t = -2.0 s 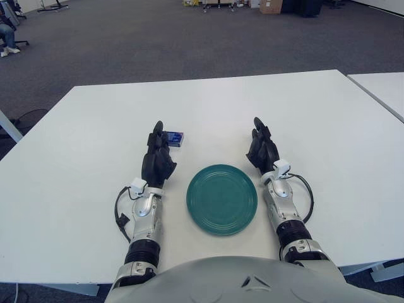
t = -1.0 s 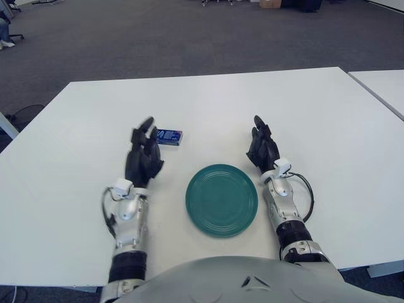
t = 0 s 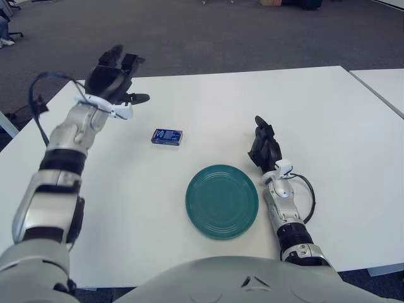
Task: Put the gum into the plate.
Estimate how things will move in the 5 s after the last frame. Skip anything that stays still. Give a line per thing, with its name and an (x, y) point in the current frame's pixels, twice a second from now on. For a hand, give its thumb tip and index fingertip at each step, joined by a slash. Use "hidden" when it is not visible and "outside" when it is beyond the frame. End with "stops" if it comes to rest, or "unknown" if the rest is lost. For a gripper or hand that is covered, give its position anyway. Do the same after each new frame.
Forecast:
left robot hand: (149, 97)/(143, 60) (139, 124)/(146, 97) (144, 142)/(154, 115) (155, 145)/(160, 116) (159, 144)/(162, 116) (161, 145)/(164, 119) (166, 149)/(169, 123) (168, 152)/(172, 125) (170, 151)/(173, 125) (170, 151)/(174, 124) (169, 146)/(175, 124)
right robot hand: (257, 128)/(257, 116) (262, 129)/(262, 117) (264, 128)/(265, 116) stops

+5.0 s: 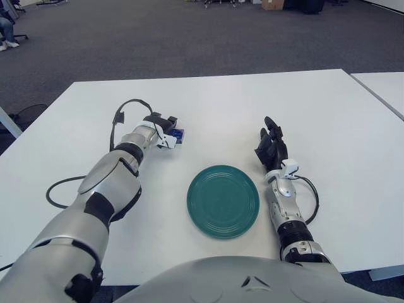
blue gum pack: (169, 136) (171, 135) (178, 134) (170, 116) (170, 70) (184, 74) (201, 117) (205, 141) (207, 166) (208, 176) (223, 192)
left robot hand: (169, 146)/(175, 124) (172, 146)/(180, 125) (179, 146)/(187, 124) (169, 127)/(179, 106) (170, 84)/(183, 60) (182, 88)/(200, 67) (196, 128)/(217, 115) (198, 146)/(221, 142) (195, 171)/(222, 168) (197, 182)/(223, 181) (212, 198)/(239, 192)
right robot hand: (263, 129)/(266, 117) (268, 129)/(273, 117) (273, 129)/(278, 118) (273, 129)/(278, 118) (271, 129)/(277, 117) (270, 128)/(277, 117) (269, 126)/(277, 116) (268, 126)/(276, 116) (268, 127)/(275, 116) (267, 125)/(274, 114) (268, 123)/(274, 113)

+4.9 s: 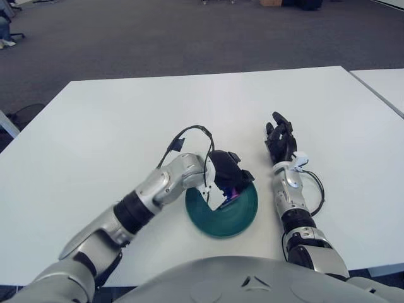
blue gum pack: (223, 192) (222, 194) (231, 190) (237, 186) (235, 184) (231, 183) (228, 182) stops
green plate: (222, 201) (222, 201) (229, 190) (234, 180) (234, 180) (232, 181) stops
left robot hand: (212, 197)/(239, 191) (212, 200)/(239, 194) (221, 202)/(249, 190) (228, 204)/(258, 186) (228, 205)/(259, 182) (218, 201)/(252, 179) (202, 174)/(243, 153) (192, 150)/(228, 128) (189, 130)/(202, 104) (186, 110)/(176, 80) (169, 126)/(162, 112)
right robot hand: (268, 123)/(274, 112) (268, 125)/(272, 115) (265, 129)/(270, 119) (263, 133)/(269, 122) (263, 133)/(270, 122) (260, 131)/(267, 121) (256, 128)/(265, 118) (254, 125)/(263, 116) stops

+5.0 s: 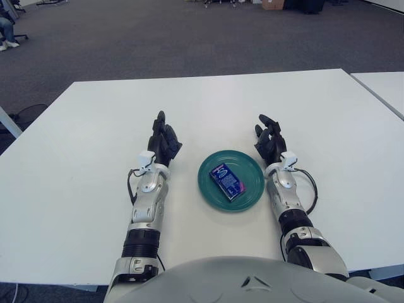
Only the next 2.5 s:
left robot hand: (169, 126)/(162, 112) (177, 133)/(171, 114) (175, 148)/(168, 122) (174, 155)/(165, 124) (172, 153)/(160, 118) (171, 150)/(156, 112)

